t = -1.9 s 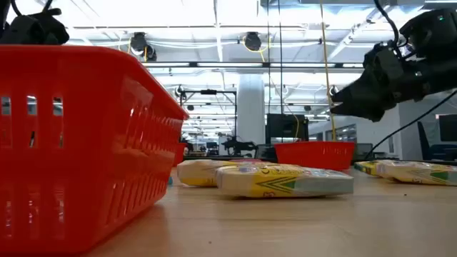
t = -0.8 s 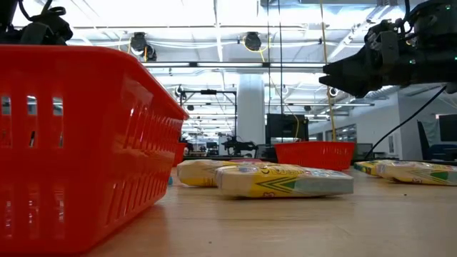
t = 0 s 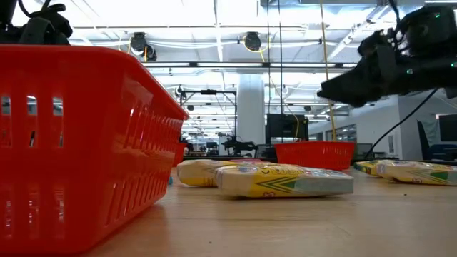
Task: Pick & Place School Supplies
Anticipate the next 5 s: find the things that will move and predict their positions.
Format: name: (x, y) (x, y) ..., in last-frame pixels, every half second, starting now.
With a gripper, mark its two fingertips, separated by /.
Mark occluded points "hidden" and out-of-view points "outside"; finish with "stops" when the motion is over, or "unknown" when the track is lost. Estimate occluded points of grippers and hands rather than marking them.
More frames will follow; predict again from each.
pink-handled scissors: hidden hidden hidden hidden hidden hidden hidden hidden (227, 122) (265, 101) (302, 124)
robot's left gripper: (116, 81)/(114, 69) (122, 84)/(120, 74) (123, 85)/(122, 74) (124, 85)/(122, 75) (124, 85)/(123, 74) (124, 85)/(123, 74) (124, 85)/(123, 74) (124, 86)/(123, 74) (123, 88)/(122, 77) stops
robot's right gripper: (321, 88)/(318, 96) (266, 82)/(265, 90) (260, 96)/(257, 101) (247, 131)/(243, 133) (250, 150)/(248, 148) (252, 162)/(249, 159) (247, 176)/(246, 174) (230, 162)/(230, 162) (224, 123)/(225, 122) (281, 101)/(282, 101) (306, 127)/(307, 127)

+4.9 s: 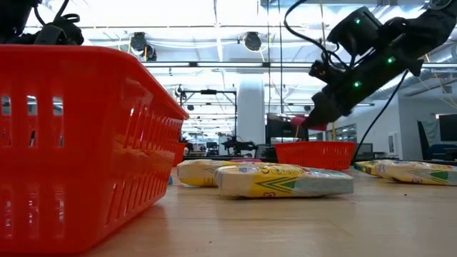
pink-handled scissors: (301, 121) (309, 135) hidden hidden hidden hidden hidden hidden hidden hidden hidden
red plastic basket: (315, 156) (315, 156) (318, 151) (318, 156) (318, 156) (318, 156) (318, 156) (318, 156) (318, 156) (318, 156) (306, 149)
robot's right gripper: (304, 125)/(305, 124) (312, 137)/(313, 136) (319, 144)/(320, 144) (316, 144)/(321, 143) (285, 108)/(290, 109) (246, 129)/(251, 130) (240, 149)/(245, 147) (244, 150)/(249, 148) (244, 151)/(249, 149) (243, 153)/(248, 151) (238, 172)/(242, 170)

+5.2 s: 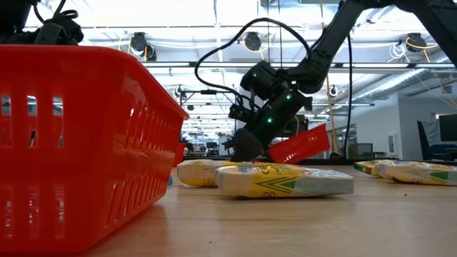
pink-handled scissors: (239, 161) (236, 158) (250, 126) (292, 129) (300, 138) (302, 140) (305, 143) hidden hidden hidden hidden
red plastic basket: (300, 146) (305, 156) stops
robot's left gripper: (124, 86)/(123, 75) (123, 88)/(122, 77) (123, 89)/(122, 77) (123, 88)/(123, 76) (124, 86)/(123, 74) (124, 86)/(123, 74) (124, 86)/(123, 74) (124, 86)/(123, 74) (128, 98)/(132, 91) (121, 122)/(125, 127) (117, 144)/(122, 150)
robot's right gripper: (239, 172)/(240, 171) (234, 156)/(234, 155) (255, 125)/(256, 124) (302, 132)/(302, 131) (301, 139)/(302, 138) (303, 142)/(304, 141) (303, 142)/(308, 138) (264, 102)/(269, 104) (274, 80)/(273, 83) (300, 83)/(294, 87) (314, 79)/(306, 85)

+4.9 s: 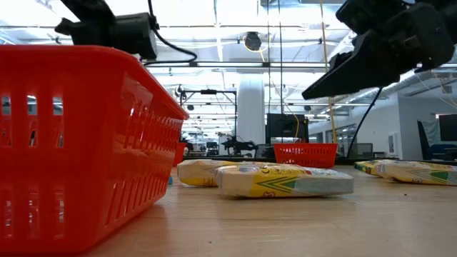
robot's left gripper: (119, 139)/(124, 145) (118, 152)/(122, 158) (117, 152)/(120, 158) (121, 148)/(122, 156) (122, 148)/(125, 155) (114, 158)/(116, 162) (120, 161)/(121, 161) (120, 160)/(122, 163) (117, 168)/(119, 170) (117, 160)/(117, 161) (173, 111)/(174, 111)
robot's right gripper: (313, 87)/(306, 92) (320, 67)/(311, 75) stops

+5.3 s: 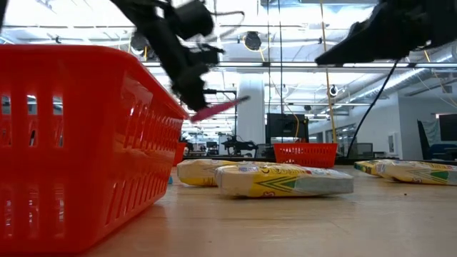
pink-handled scissors: (218, 109) (267, 107) (290, 102) (296, 108) (279, 113) (271, 117) (278, 119) (287, 115) stops
robot's left gripper: (213, 114)/(214, 114) (260, 112)/(261, 112) (283, 102)/(284, 102) (290, 111)/(290, 111) (270, 109)/(271, 110) (257, 120)/(258, 120) (269, 115)/(269, 116) (276, 112)/(276, 113) (280, 111)/(280, 112) stops
robot's right gripper: (324, 56)/(320, 59) (342, 44)/(339, 46) (351, 62)/(350, 59) (353, 55)/(352, 54) (342, 88)/(342, 88) (320, 96)/(320, 98) (320, 113)/(322, 111) (313, 112)/(315, 113) (309, 107)/(310, 108) stops

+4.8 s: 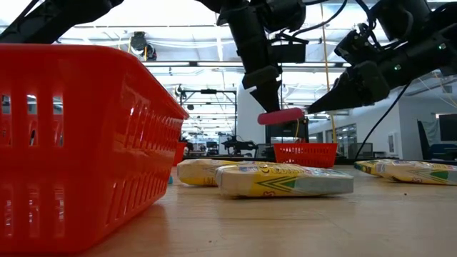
pink-handled scissors: (289, 114) (289, 116) (290, 121) (293, 124) (300, 127) (302, 135) (300, 141) stops
robot's left gripper: (281, 111)/(281, 112) (278, 96)/(279, 98) (245, 40)/(244, 35) (215, 15)/(215, 7) (179, 71)/(181, 64) (176, 77)/(178, 72) (177, 77)/(178, 71) (169, 100)/(169, 94) (156, 138)/(154, 136) (156, 152)/(149, 154) (159, 166)/(150, 170)
robot's right gripper: (310, 108)/(310, 109) (311, 111)/(311, 111) (310, 113)/(311, 112) (308, 114)/(309, 113) (315, 117)/(318, 116) (319, 133)/(322, 133) (311, 129)/(318, 129) (297, 106)/(300, 110) (300, 84)/(298, 88) (304, 85)/(301, 89) (304, 85)/(301, 89)

